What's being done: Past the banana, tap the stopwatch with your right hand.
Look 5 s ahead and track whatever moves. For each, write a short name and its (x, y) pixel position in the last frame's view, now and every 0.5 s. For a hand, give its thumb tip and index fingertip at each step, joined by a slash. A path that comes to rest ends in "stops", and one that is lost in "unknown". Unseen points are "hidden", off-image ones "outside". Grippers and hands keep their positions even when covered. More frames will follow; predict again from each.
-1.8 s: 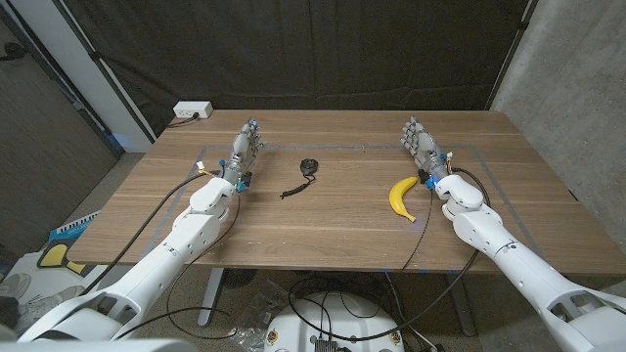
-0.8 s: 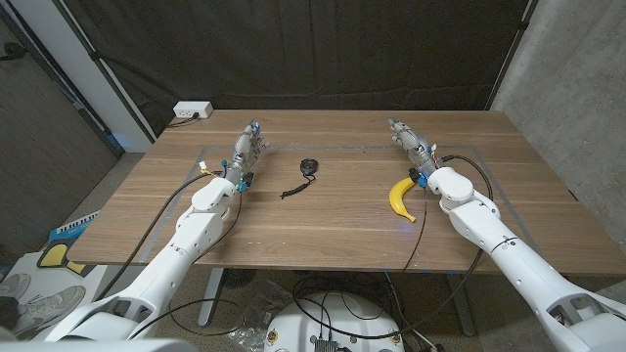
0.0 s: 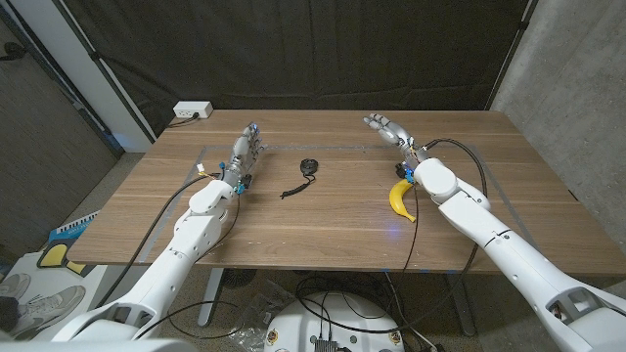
left robot hand: (248, 129)/(252, 122) (247, 130)/(251, 124) (246, 131)/(249, 124) (245, 132)/(249, 124) (242, 132)/(246, 124) (240, 132)/(243, 124) (240, 132)/(243, 124) (240, 131)/(243, 123) (239, 131)/(242, 123) stops
right robot hand: (369, 123)/(370, 114) (351, 123)/(357, 114) (335, 126)/(345, 114) (322, 131)/(335, 116) (315, 137)/(331, 119) (309, 143)/(327, 122) (306, 148)/(325, 127) (304, 153)/(323, 133) (301, 159)/(320, 138) (299, 164)/(318, 145) (300, 168)/(317, 150)

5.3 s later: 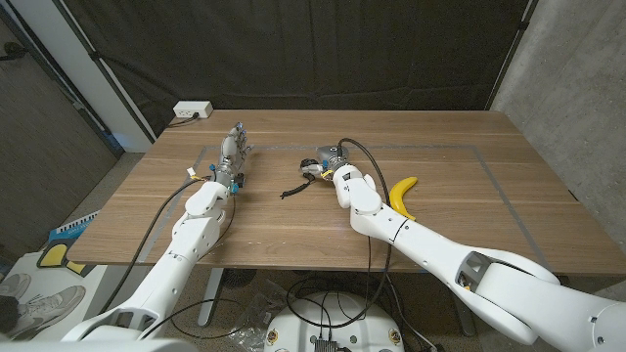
right robot hand: (301, 170)/(316, 152) (301, 173)/(316, 153) (302, 174)/(316, 154) (305, 174)/(319, 156) (305, 174)/(318, 156) (304, 173)/(316, 155) (303, 173)/(314, 154) (302, 172)/(313, 154) (302, 172)/(312, 148) (300, 165)/(313, 144) (302, 150)/(315, 136)

